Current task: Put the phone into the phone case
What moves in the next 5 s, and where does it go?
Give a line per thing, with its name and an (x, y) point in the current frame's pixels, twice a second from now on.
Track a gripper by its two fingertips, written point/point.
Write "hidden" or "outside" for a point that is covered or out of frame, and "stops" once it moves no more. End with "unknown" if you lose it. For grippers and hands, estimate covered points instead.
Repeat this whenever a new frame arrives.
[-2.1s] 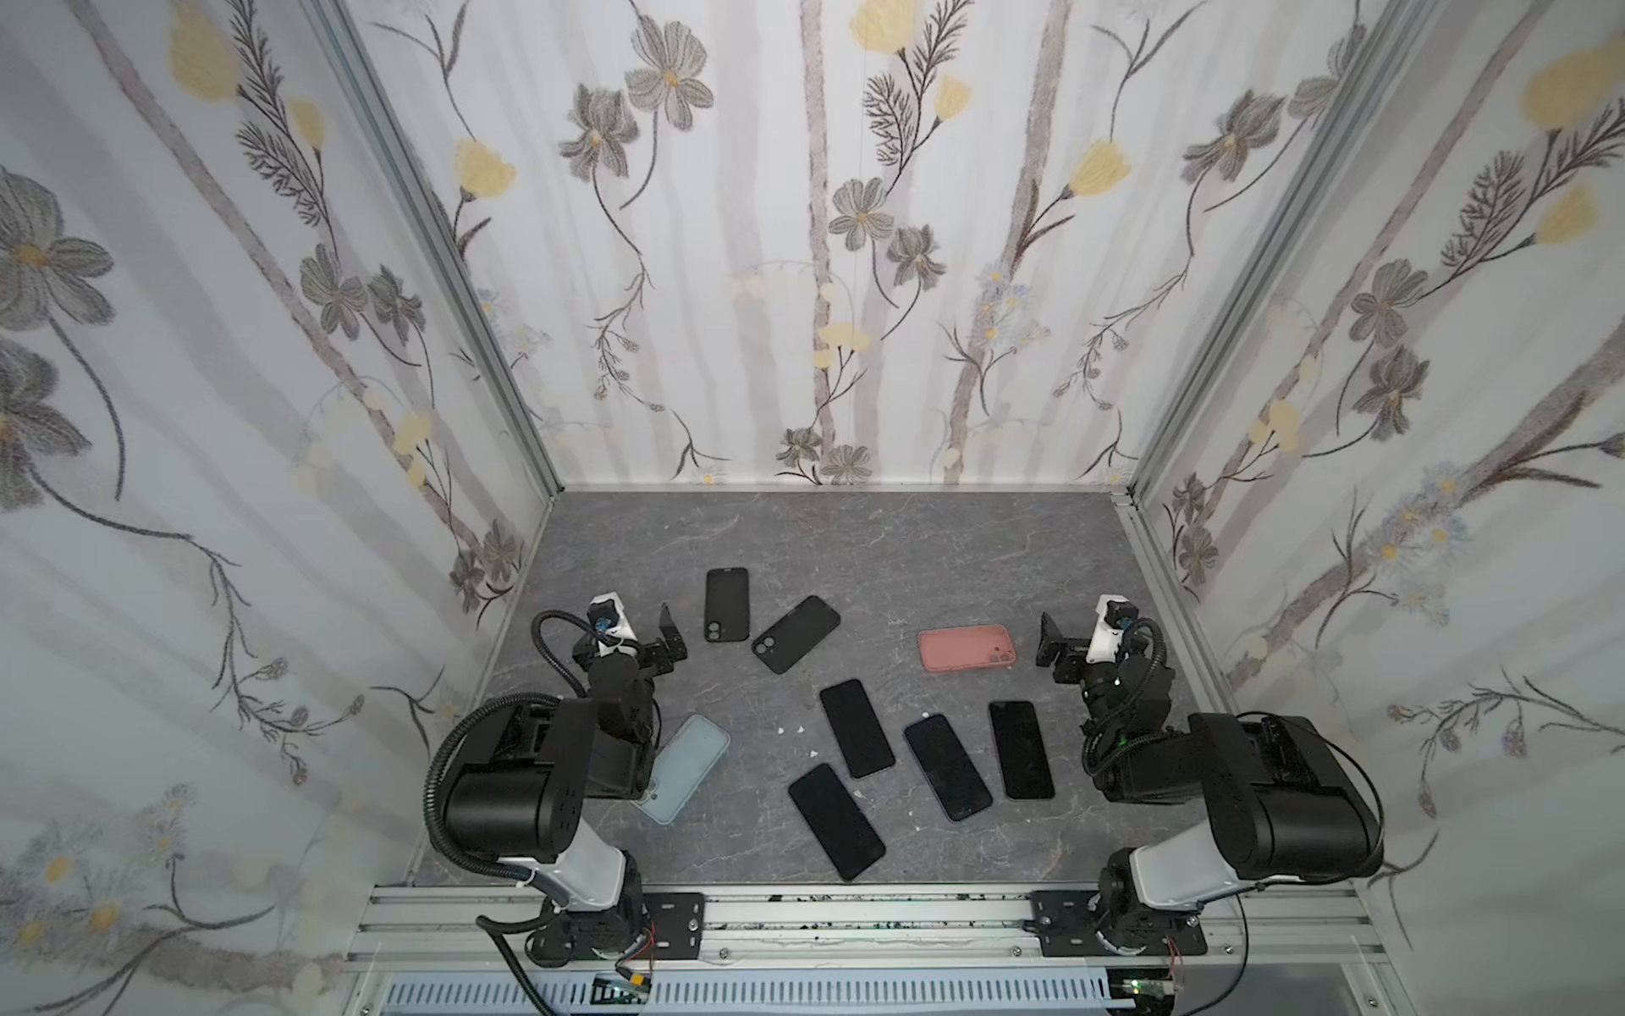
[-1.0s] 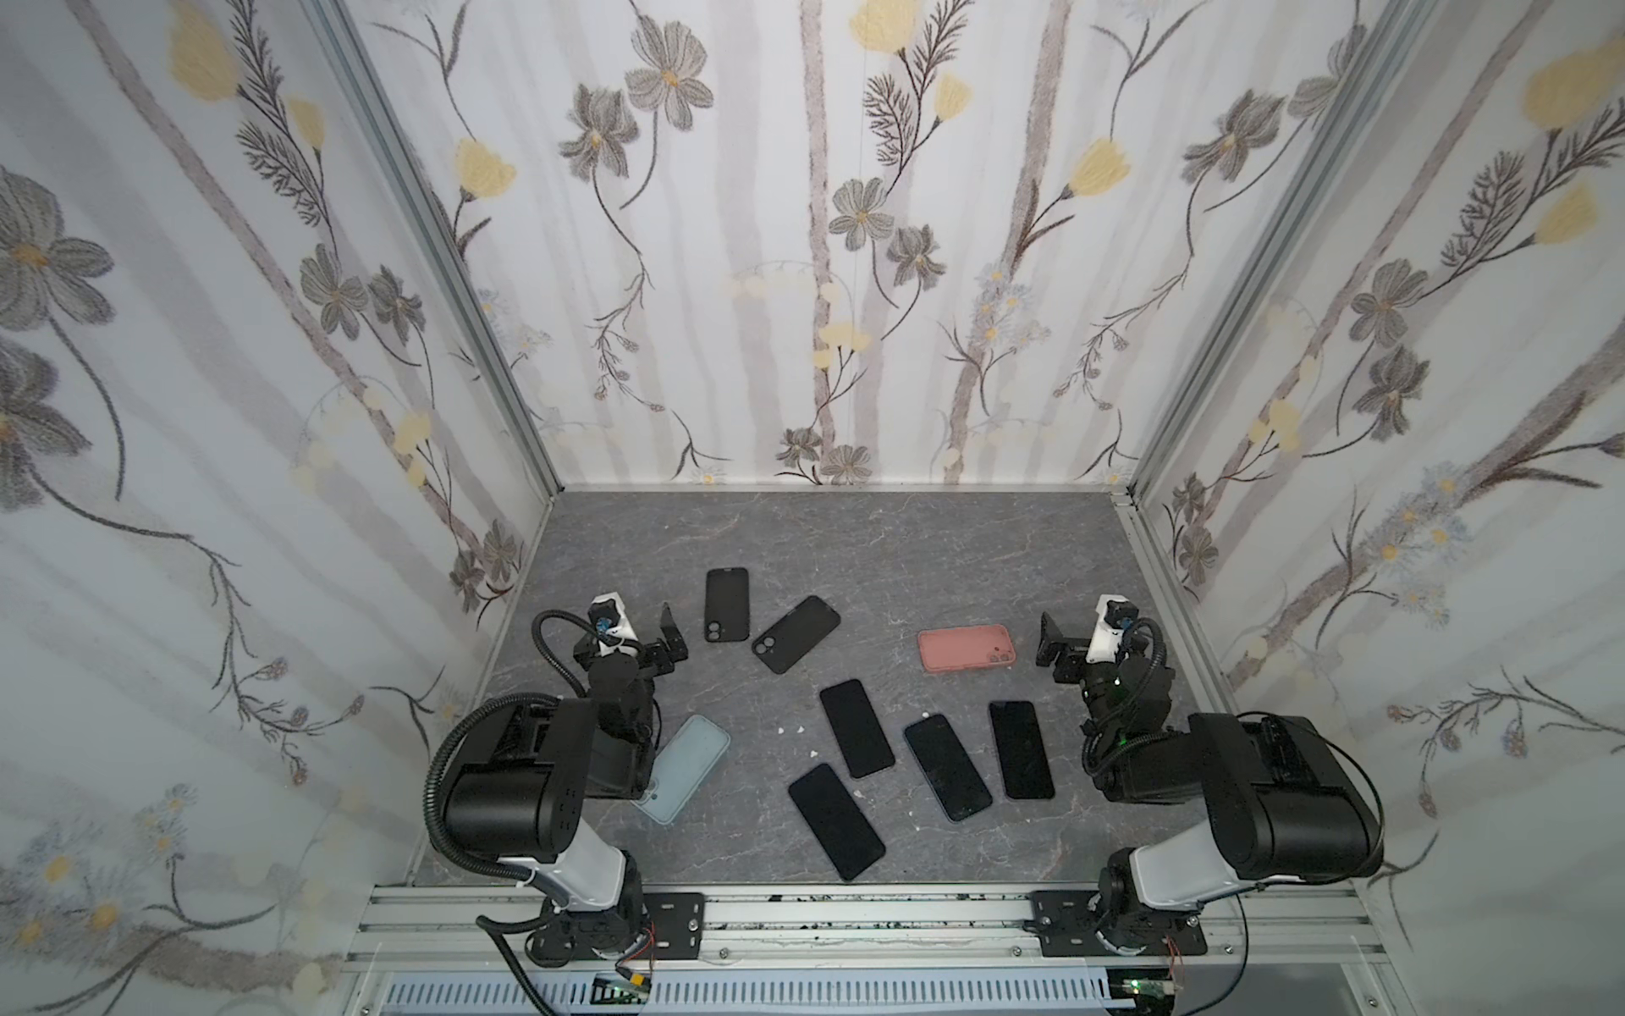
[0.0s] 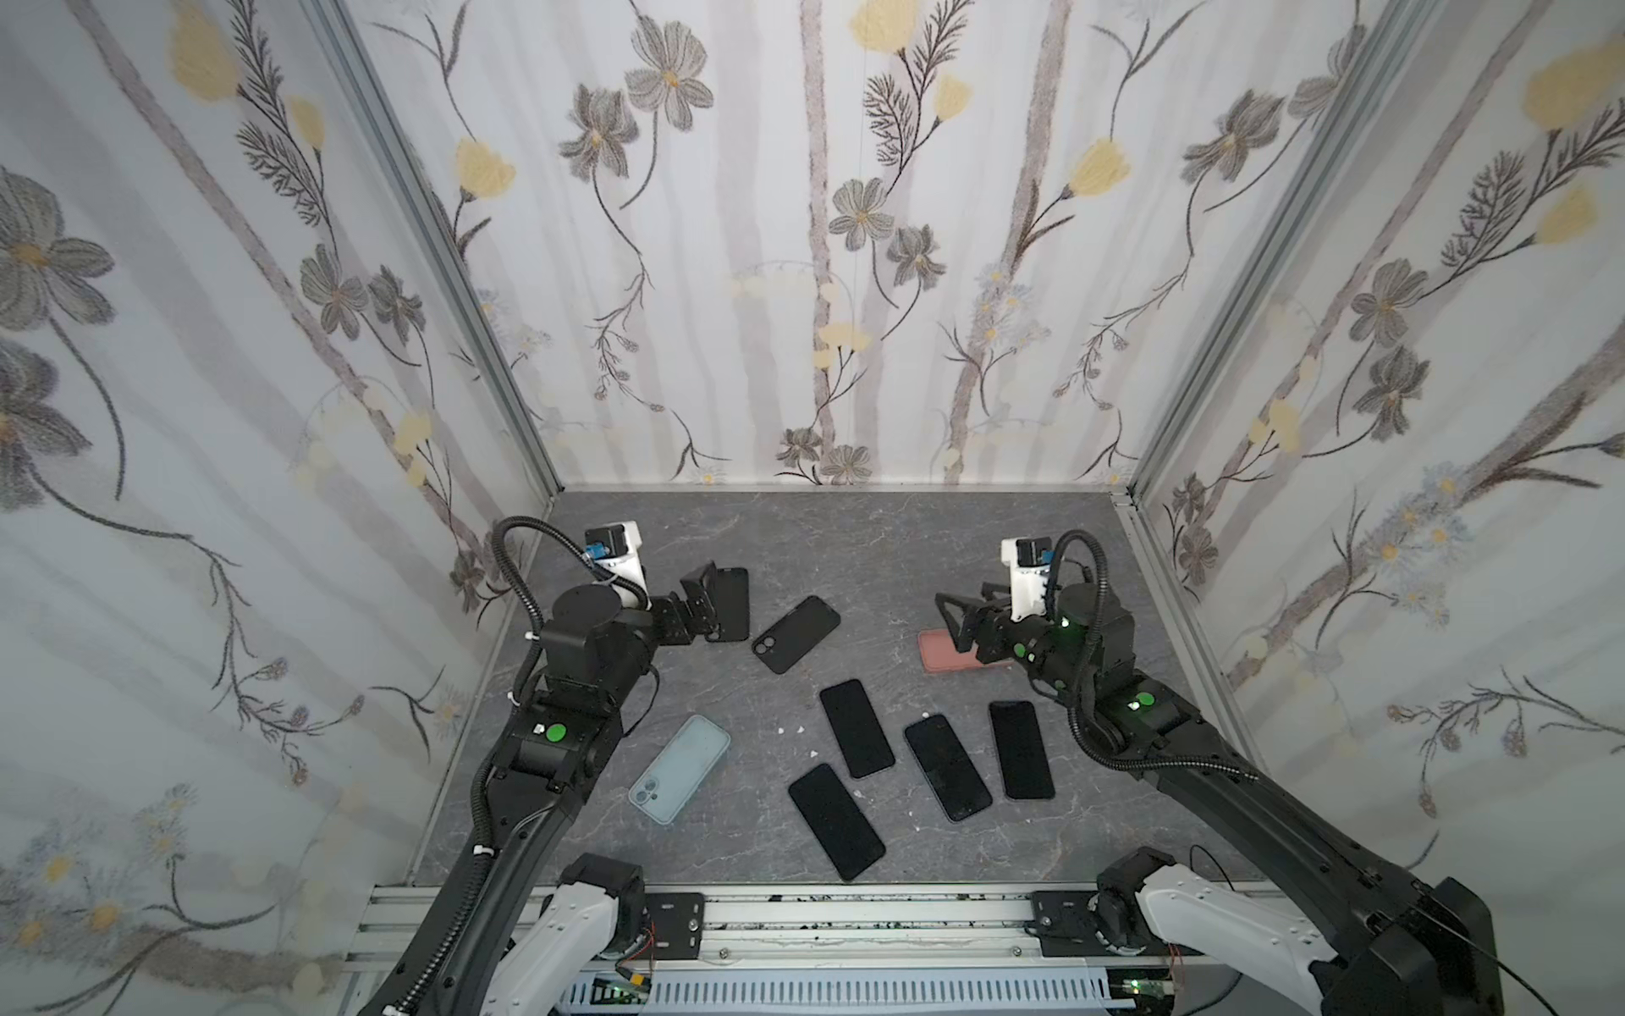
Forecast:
left gripper: (686, 582)/(714, 564) (710, 631)/(740, 618) (734, 681)/(767, 673) (731, 681)/(764, 673) (729, 681)/(764, 673) (729, 681)/(764, 673) (729, 681)/(762, 673) (731, 681)/(764, 673) (731, 681)/(764, 673) (732, 681)/(764, 673) (743, 675)/(770, 676)
right gripper: (937, 597)/(983, 589) (884, 668)/(927, 653) (830, 739)/(871, 716) (823, 747)/(876, 724) (823, 747)/(876, 724) (828, 744)/(876, 721) (830, 739)/(876, 716) stops

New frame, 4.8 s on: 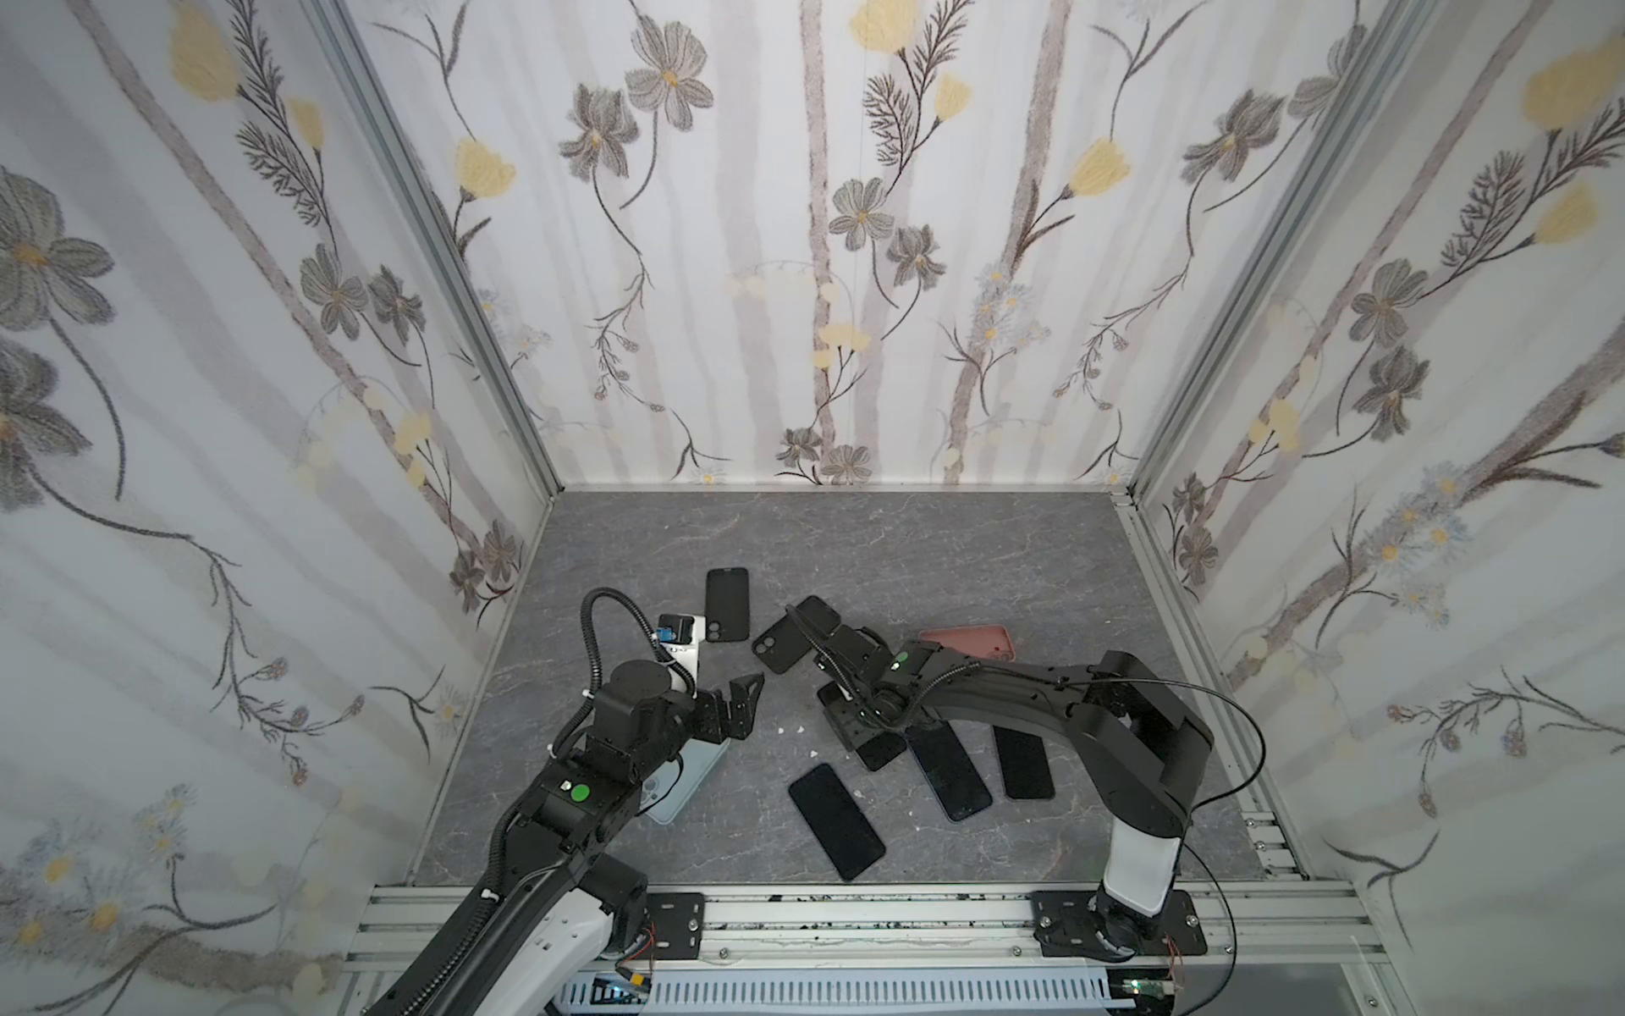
black-screened phone: (861, 724) (840, 714) (819, 691) (797, 646) (776, 602) (774, 575) (787, 560) (786, 561) (769, 566) (761, 570) (849, 519)
left gripper: (734, 681)/(764, 673) (758, 666)/(779, 681) (766, 644)/(782, 671) (752, 610)/(769, 634) (737, 575)/(757, 597) (730, 552)/(749, 569) (729, 537)/(745, 547) (723, 538)/(738, 546) (704, 545)/(717, 554) (695, 544)/(705, 554) (639, 536)/(672, 524)
right gripper: (835, 726)/(878, 704) (826, 728)/(866, 707) (818, 712)/(852, 692) (814, 668)/(835, 650) (809, 624)/(819, 609) (832, 586)/(836, 570) (872, 552)/(875, 533) (860, 556)/(874, 524) (828, 558)/(851, 528) (809, 564)/(836, 541) (878, 527)/(896, 514)

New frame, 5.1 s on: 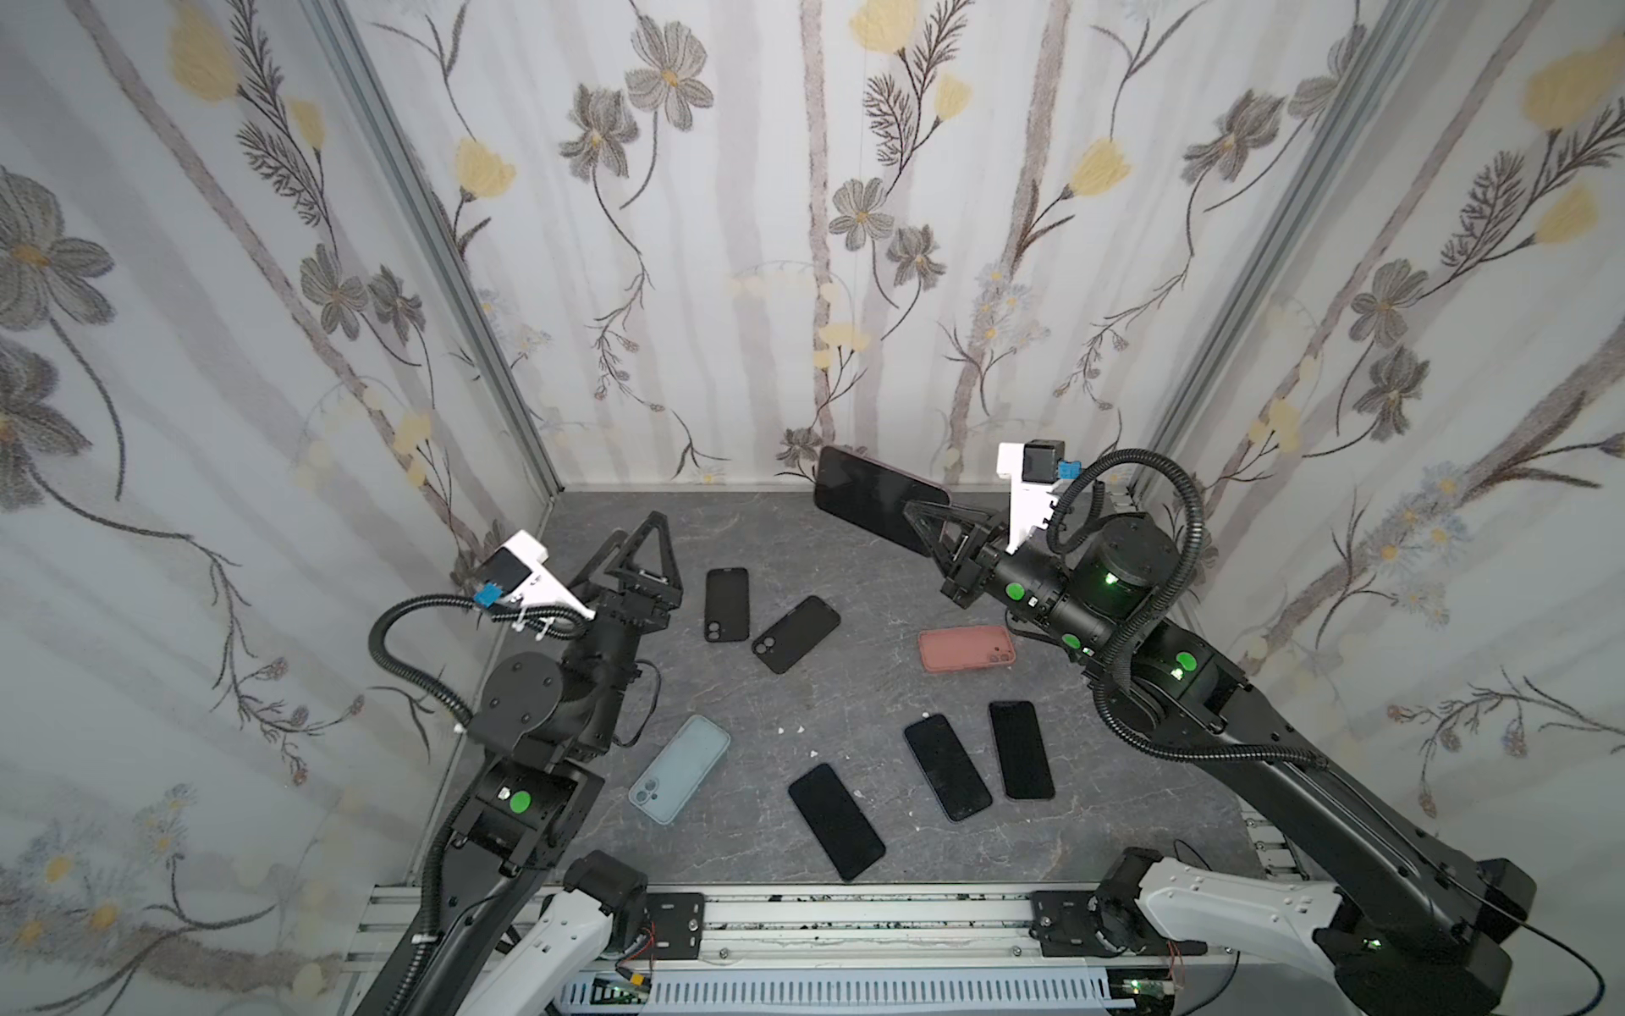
black-screened phone: (881, 500) (968, 501) (974, 514) (977, 519) (974, 521) (970, 523) (953, 542) (908, 635) (889, 670) (875, 682) (862, 679)
black phone case: (795, 632) (795, 632) (798, 630) (814, 627) (836, 650) (846, 680) (848, 686) stops
left gripper: (619, 533)/(660, 513) (783, 537)/(803, 545) (856, 579)/(873, 601) (896, 606)/(902, 641) (908, 639)/(914, 674) (915, 653)/(925, 685) (889, 618)/(906, 648) (813, 595)/(828, 625) (810, 619)/(825, 647) (812, 641)/(826, 671) (807, 654)/(818, 688)
right gripper: (904, 513)/(919, 503) (981, 514)/(994, 503) (986, 527)/(999, 517) (990, 532)/(1003, 521) (990, 534)/(1003, 523) (989, 536)/(1002, 523) (974, 553)/(986, 540) (919, 641)/(927, 624) (910, 675)/(918, 659) (903, 686)/(911, 670) (890, 680)/(898, 665)

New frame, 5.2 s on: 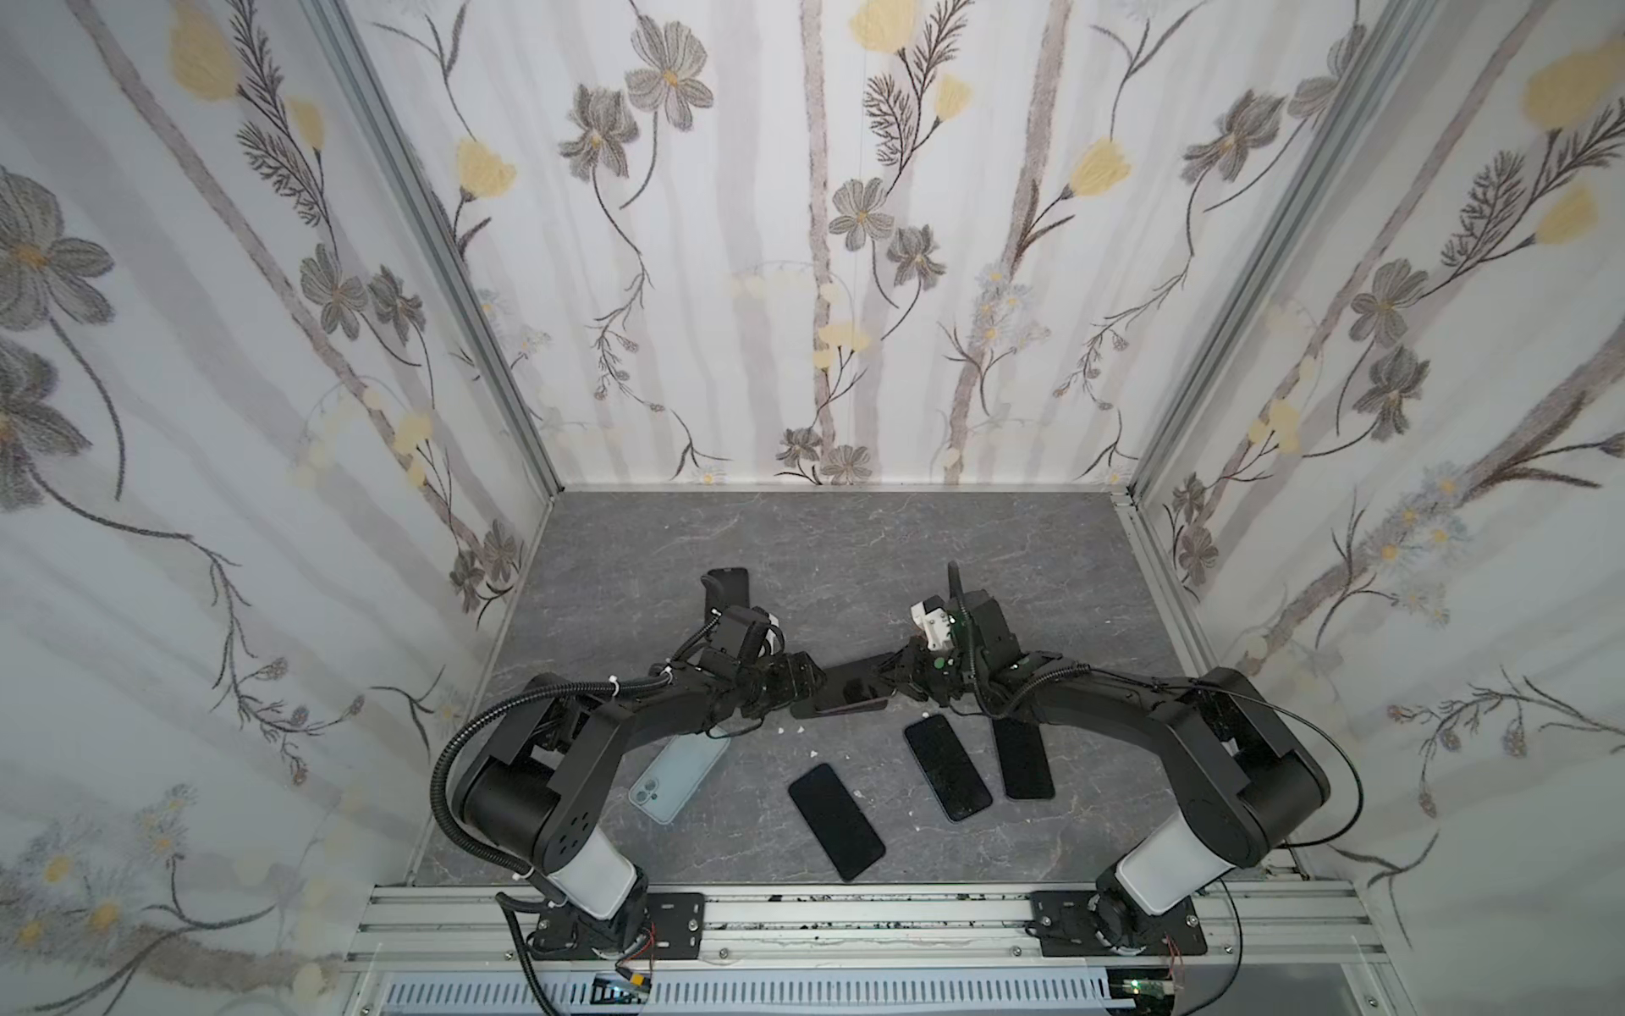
black-screened phone: (858, 678) (845, 686) (848, 696) (840, 691) stops
left gripper: (805, 658)/(815, 693) (802, 655)/(807, 698) (805, 671)/(812, 709) (802, 668)/(810, 709) (790, 671)/(805, 704) (782, 665)/(800, 696) (780, 627)/(802, 648) (787, 615)/(810, 638) (789, 631)/(806, 657) (791, 647)/(803, 676) (791, 665)/(796, 697)
right gripper: (886, 678)/(894, 663) (876, 683)/(884, 665) (884, 696)/(889, 678) (876, 691)/(881, 673) (866, 678)/(876, 660) (866, 665)/(878, 648) (858, 620)/(873, 602) (861, 627)/(876, 610) (870, 644)/(883, 627) (879, 660)/(891, 644) (884, 681)/(893, 665)

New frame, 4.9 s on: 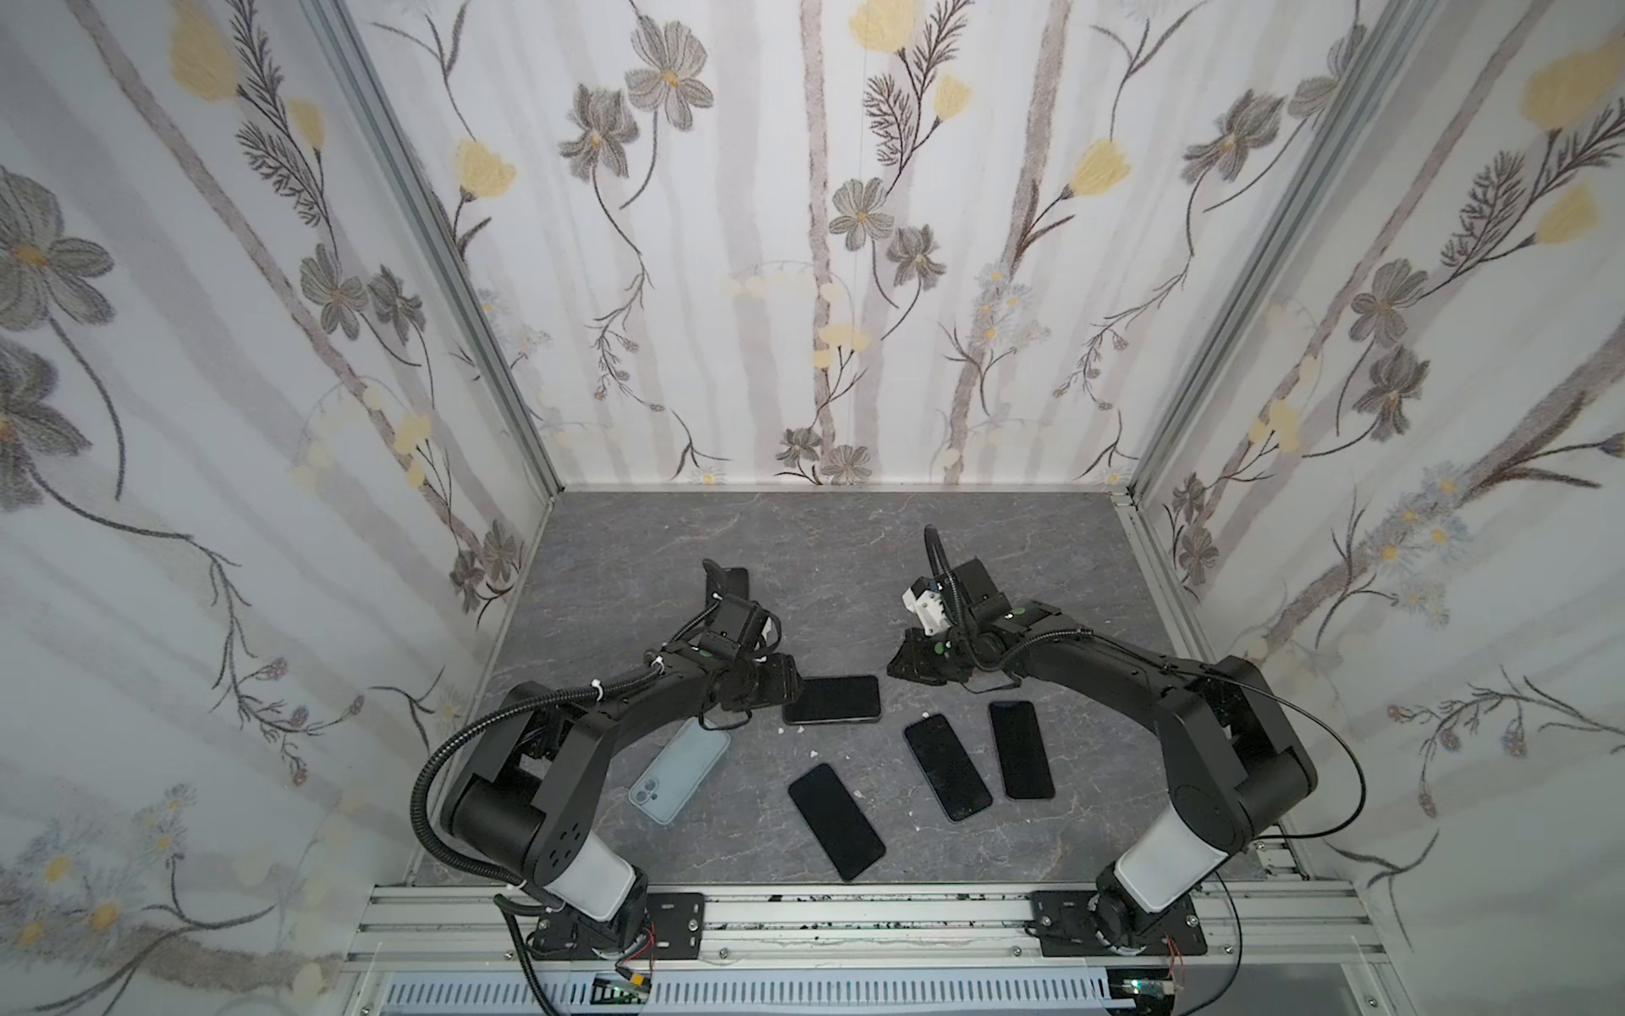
left gripper: (792, 660)/(800, 691) (786, 676)/(788, 709) (782, 676)/(785, 711) (781, 677)/(783, 712) (780, 678)/(782, 714) (780, 678)/(782, 714) (780, 680)/(780, 718) (777, 672)/(780, 710) stops
right gripper: (886, 673)/(896, 658) (881, 698)/(886, 680) (881, 704)/(886, 686) (882, 701)/(886, 683) (884, 698)/(886, 681) (881, 703)/(884, 685) (879, 705)/(882, 688) (875, 695)/(875, 677) (871, 683)/(868, 665) stops

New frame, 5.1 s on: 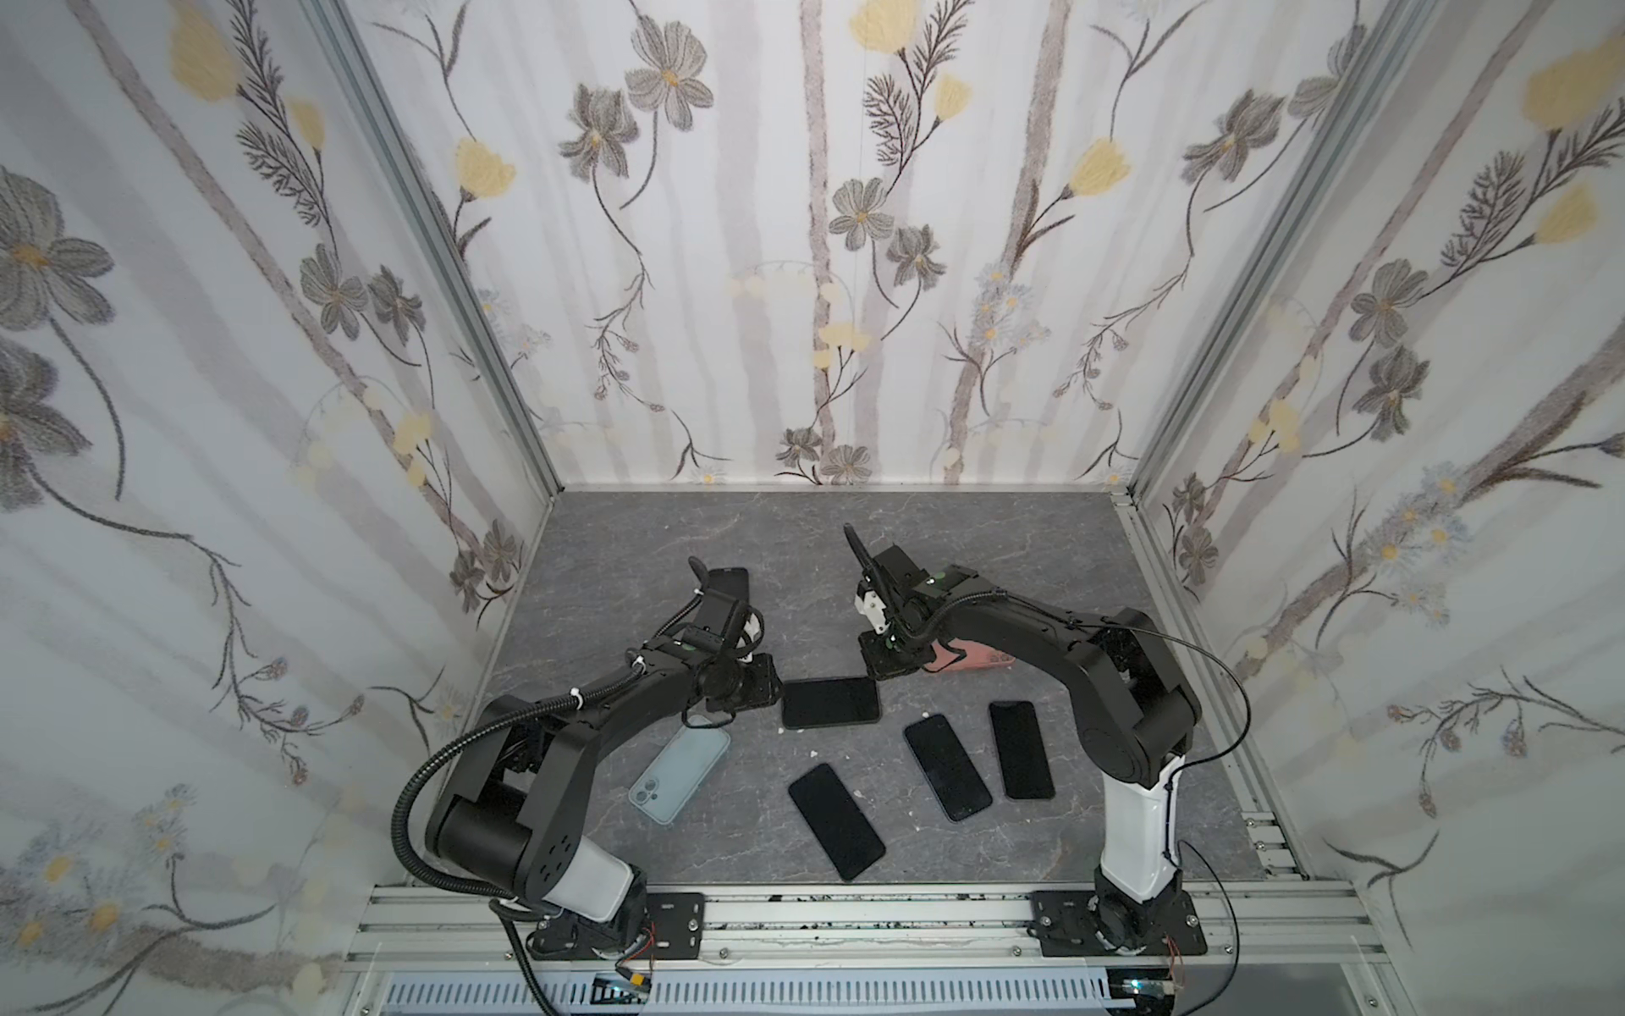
black-screened phone: (830, 701) (830, 701) (830, 701) (830, 703) (830, 704) (830, 704) (830, 704) (830, 704) (829, 705) (828, 690) (830, 645)
black phone case: (830, 704) (830, 704) (830, 704) (830, 704) (830, 704) (830, 704) (830, 704) (830, 704) (829, 705) (828, 691) (830, 648)
left gripper: (769, 660)/(777, 698) (773, 665)/(777, 704) (774, 668)/(777, 706) (774, 668)/(777, 706) (773, 652)/(780, 683) (765, 647)/(781, 662) (757, 692)/(783, 690) (753, 737)/(780, 729) (750, 735)/(776, 728) (748, 728)/(772, 720) (744, 719)/(764, 709)
right gripper: (871, 678)/(866, 660) (873, 686)/(868, 668) (873, 688)/(868, 671) (872, 690)/(867, 672) (866, 676)/(858, 658) (860, 680)/(846, 662) (853, 708)/(842, 682) (852, 722)/(848, 681) (850, 725)/(848, 681) (845, 711)/(847, 667) (838, 668)/(851, 630)

